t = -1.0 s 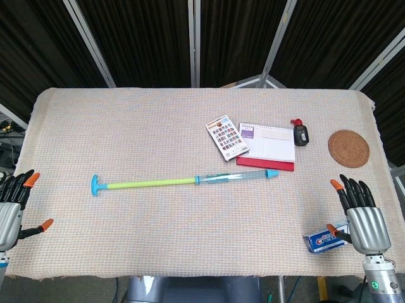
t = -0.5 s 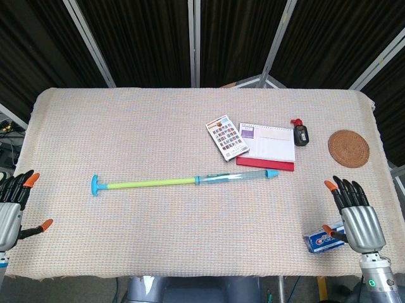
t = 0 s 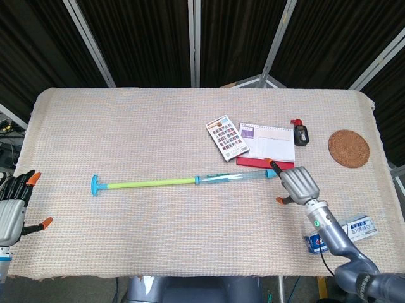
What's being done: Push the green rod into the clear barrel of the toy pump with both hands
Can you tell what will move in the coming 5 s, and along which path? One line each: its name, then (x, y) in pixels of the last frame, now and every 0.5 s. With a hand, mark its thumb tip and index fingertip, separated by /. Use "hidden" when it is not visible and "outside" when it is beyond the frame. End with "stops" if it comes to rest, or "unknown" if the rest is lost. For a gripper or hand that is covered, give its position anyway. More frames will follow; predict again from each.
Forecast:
left robot hand: (51, 218)/(40, 173) (53, 218)/(42, 173) (54, 219)/(44, 174) (54, 219)/(45, 174) (69, 218)/(66, 174) (93, 204)/(96, 178) (106, 196)/(110, 179) (107, 193)/(111, 180) (106, 192)/(108, 182) (108, 190)/(110, 181) (123, 186)/(125, 178)
right robot hand: (277, 199)/(265, 159) (261, 188)/(254, 162) (263, 184)/(256, 165) (265, 181)/(261, 170) (266, 186)/(263, 175) (268, 190)/(266, 180) (268, 192)/(266, 181) (267, 192)/(265, 181) (268, 191)/(266, 181) (266, 191)/(264, 181) (255, 191)/(253, 180)

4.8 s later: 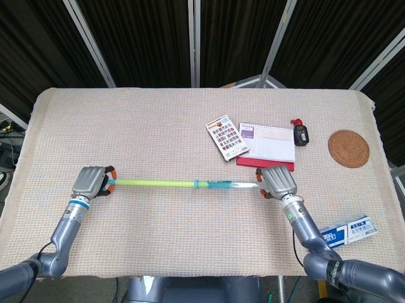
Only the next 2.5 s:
green and blue toy pump: (187, 184) (193, 183) (197, 183) (201, 185) (205, 183) (205, 182)
left robot hand: (113, 186)/(115, 178) (137, 186)/(139, 178) (150, 187)/(152, 178) (149, 189)/(153, 163) (118, 184)/(118, 144) (78, 199)/(66, 155)
right robot hand: (261, 191)/(259, 181) (246, 190)/(244, 180) (239, 190)/(237, 179) (243, 192)/(237, 165) (266, 193)/(258, 151) (309, 202)/(305, 159)

